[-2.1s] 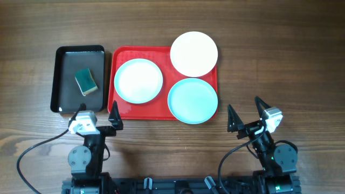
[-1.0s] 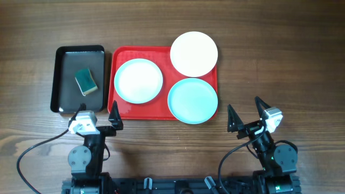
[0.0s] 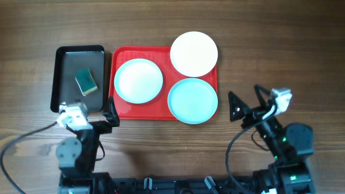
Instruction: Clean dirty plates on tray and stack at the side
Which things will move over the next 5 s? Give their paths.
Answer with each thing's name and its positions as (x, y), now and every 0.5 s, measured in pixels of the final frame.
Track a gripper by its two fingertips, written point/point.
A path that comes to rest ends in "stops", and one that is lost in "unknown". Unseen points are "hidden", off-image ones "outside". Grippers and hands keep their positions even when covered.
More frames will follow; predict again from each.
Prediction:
robot's left gripper: (81, 99)/(109, 94) (85, 81)/(113, 73) (91, 67)/(118, 57) (92, 64)/(118, 54) (71, 69)/(99, 54) (71, 77)/(94, 63) (71, 75)/(92, 62) (75, 81)/(89, 72) (80, 83)/(91, 77) (89, 85)/(89, 85) (85, 82)/(86, 82)
robot's right gripper: (230, 91)/(255, 84) (226, 71)/(252, 69) (220, 67)/(245, 66) (187, 65)/(208, 63) (157, 68)/(171, 66) (158, 71)/(164, 71) (162, 76)/(162, 76) stops

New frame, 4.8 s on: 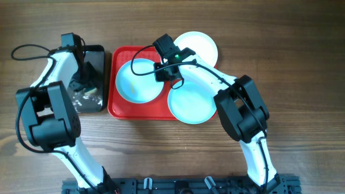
green and yellow sponge: (88, 86) (80, 78) (98, 79) (120, 82) (131, 83) (148, 84) (142, 77) (130, 82) (136, 91) (142, 94) (133, 90)
robot's left gripper: (89, 87)/(89, 87) (78, 73)/(78, 73) (93, 72)/(93, 72) (122, 80)/(122, 80) (130, 81)/(130, 81) (150, 84)/(150, 84) (144, 73)/(144, 73) (124, 83)/(124, 83) (136, 90)/(136, 90) (149, 95)/(149, 95) (124, 93)/(124, 93)

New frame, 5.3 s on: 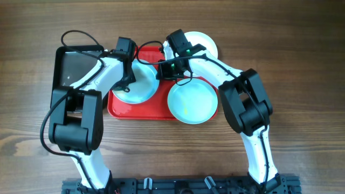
green and yellow sponge: (125, 86) (140, 74) (145, 72) (144, 71) (136, 85) (134, 90) (141, 79) (125, 94) (146, 89) (140, 80) (131, 91)
robot's left gripper: (119, 83)/(119, 83) (141, 71)/(142, 71) (157, 87)/(157, 87) (141, 69)/(141, 69) (124, 85)/(124, 85) (148, 95)/(148, 95) (140, 77)/(140, 77) (126, 92)/(126, 92) (152, 88)/(152, 88) (133, 77)/(133, 77) (133, 93)/(134, 93)

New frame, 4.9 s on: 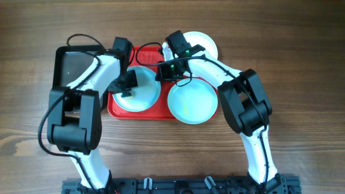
green and yellow sponge: (127, 93) (148, 84) (139, 75) (119, 53) (110, 64) (97, 69) (96, 73) (97, 74) (97, 74) (98, 74) (103, 74)
light blue plate: (136, 89) (136, 84) (136, 82) (137, 84) (138, 81) (148, 67) (154, 59) (155, 61) (153, 73) (151, 84) (167, 74)
robot's left gripper: (128, 91)/(128, 91) (154, 84)/(154, 84) (137, 73)/(137, 73) (114, 48)/(114, 48) (109, 59)/(109, 59) (94, 66)/(94, 66) (94, 70)/(94, 70) (94, 70)/(94, 70) (94, 70)/(94, 70) (94, 70)/(94, 69) (99, 70)/(99, 70)
robot's right gripper: (157, 79)/(157, 79) (158, 78)/(158, 78) (159, 79)/(159, 79) (156, 82)/(159, 83) (163, 83)/(163, 83) (173, 63)/(173, 63) (173, 59)/(173, 59) (168, 55)/(168, 54) (167, 48)/(167, 48) (155, 73)/(155, 73) (192, 53)/(192, 53)

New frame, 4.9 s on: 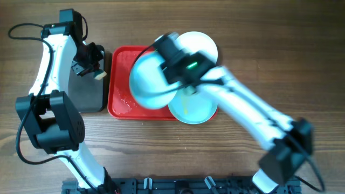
green and yellow sponge: (99, 74) (120, 74) (127, 75) stops
light blue plate: (154, 80) (223, 51) (249, 73) (245, 82) stops
mint green plate: (192, 101) (192, 101) (192, 101) (192, 101) (192, 101) (192, 101) (192, 101) (192, 101) (172, 107) (153, 92) (147, 93)
robot's left gripper: (98, 70)/(98, 70) (119, 70)/(119, 70) (125, 69)/(125, 69) stops
robot's right gripper: (177, 63)/(178, 63) (249, 52)/(250, 52) (272, 80)/(272, 80) (264, 92)/(268, 95) (245, 79)/(252, 81) (215, 101)/(221, 103) (214, 101)/(220, 102) (217, 101)/(217, 101) (195, 103)/(195, 103) (175, 93)/(175, 93) (173, 91)/(175, 92)

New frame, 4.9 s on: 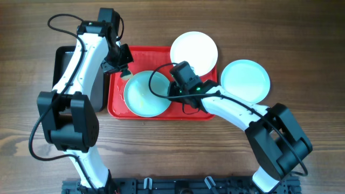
green and yellow sponge: (127, 75) (127, 76) (127, 77) (126, 77) (125, 81) (130, 96) (150, 90) (138, 87) (142, 92) (147, 87) (133, 88)
mint green plate: (148, 94) (147, 91) (146, 86) (144, 86) stops
robot's left gripper: (125, 69)/(125, 69) (125, 70)/(125, 70) (125, 71)/(125, 71) (125, 70)/(126, 70) (127, 76)/(127, 76) (130, 93)/(130, 93) (152, 89)/(152, 89) (136, 82)/(136, 82) (140, 94)/(140, 94) (149, 81)/(149, 81) (128, 91)/(128, 91)
robot's right gripper: (172, 92)/(174, 93) (169, 91)/(170, 91) (169, 85)/(170, 85) (167, 85)/(167, 86) (166, 86)/(166, 86) stops

